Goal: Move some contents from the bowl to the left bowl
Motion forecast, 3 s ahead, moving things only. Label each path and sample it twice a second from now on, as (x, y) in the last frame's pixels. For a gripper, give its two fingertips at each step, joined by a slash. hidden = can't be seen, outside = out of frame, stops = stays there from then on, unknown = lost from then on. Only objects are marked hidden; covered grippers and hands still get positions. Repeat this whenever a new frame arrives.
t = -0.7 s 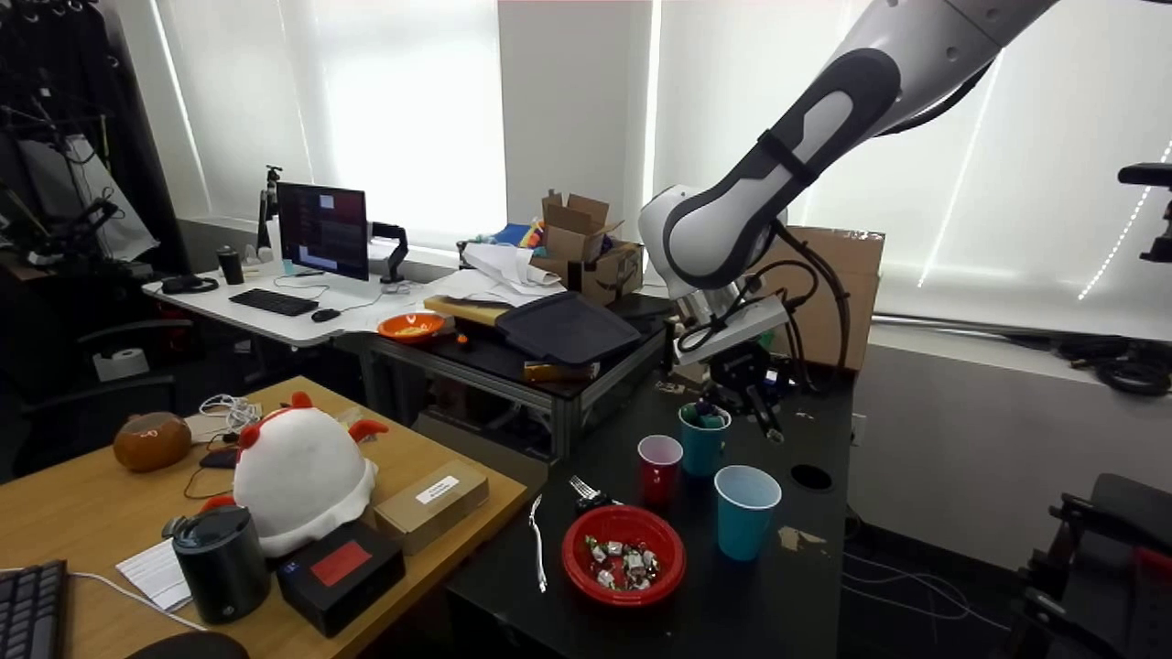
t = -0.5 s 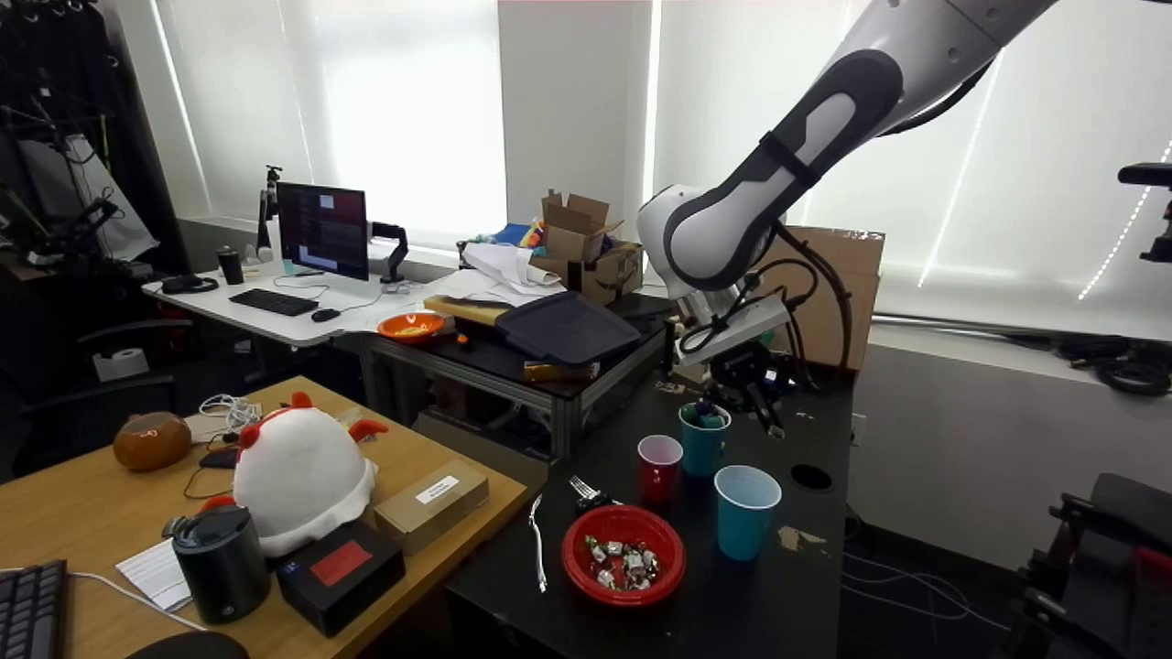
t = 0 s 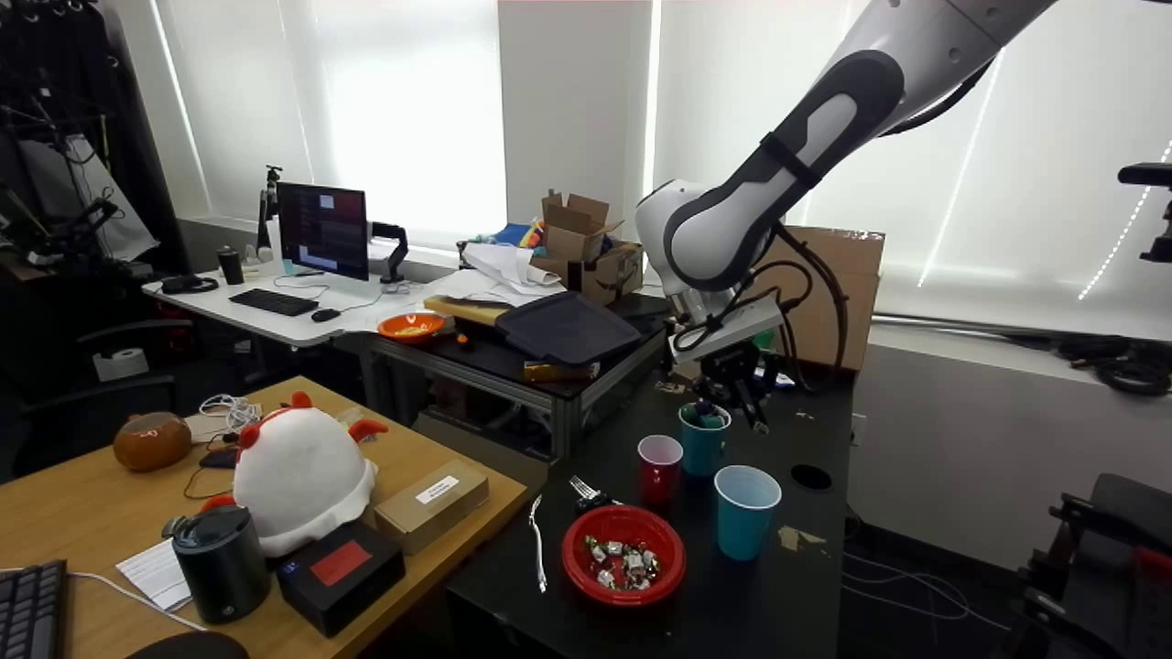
gripper: (762, 423)/(754, 425) (749, 420)/(741, 422) (749, 420)/(741, 423) (749, 421)/(742, 424) (754, 422)/(746, 425) (774, 415)/(734, 430) (740, 400)/(686, 417)

